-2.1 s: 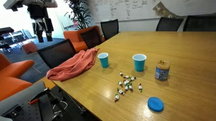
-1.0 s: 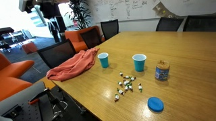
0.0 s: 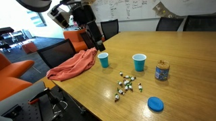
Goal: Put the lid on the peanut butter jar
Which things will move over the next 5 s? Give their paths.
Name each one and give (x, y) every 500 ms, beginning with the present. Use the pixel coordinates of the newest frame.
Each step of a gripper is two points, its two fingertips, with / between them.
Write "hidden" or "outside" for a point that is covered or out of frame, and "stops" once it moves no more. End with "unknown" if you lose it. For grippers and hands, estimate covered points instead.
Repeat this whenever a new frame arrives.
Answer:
gripper: (104, 50)/(99, 49) (118, 65)/(113, 57) (140, 80)/(132, 68) (153, 91)/(144, 78) (155, 95)/(147, 81) (155, 104)/(150, 89) (158, 108)/(153, 93) (159, 110)/(154, 95) (159, 111)/(154, 96) (157, 111)/(154, 96) (157, 109)/(156, 96)

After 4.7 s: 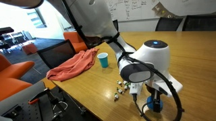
blue jar lid: (155, 103) (155, 101) (158, 88) (161, 68) (161, 58) (161, 59) (161, 60) (161, 61) (161, 61) stops
gripper: (156, 110)/(155, 95) (157, 109)/(156, 96) (161, 98)/(159, 86) (165, 71)/(162, 61) (164, 60)/(160, 52) (165, 64)/(161, 56) (166, 65)/(161, 57) (164, 66)/(160, 58) (165, 64)/(160, 56) (166, 64)/(161, 56) (167, 64)/(162, 56)

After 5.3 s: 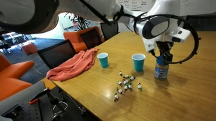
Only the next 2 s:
gripper: (166, 64)/(162, 56) (166, 65)/(162, 57) (166, 66)/(162, 58) (169, 63)/(164, 54) (173, 55)/(165, 46)

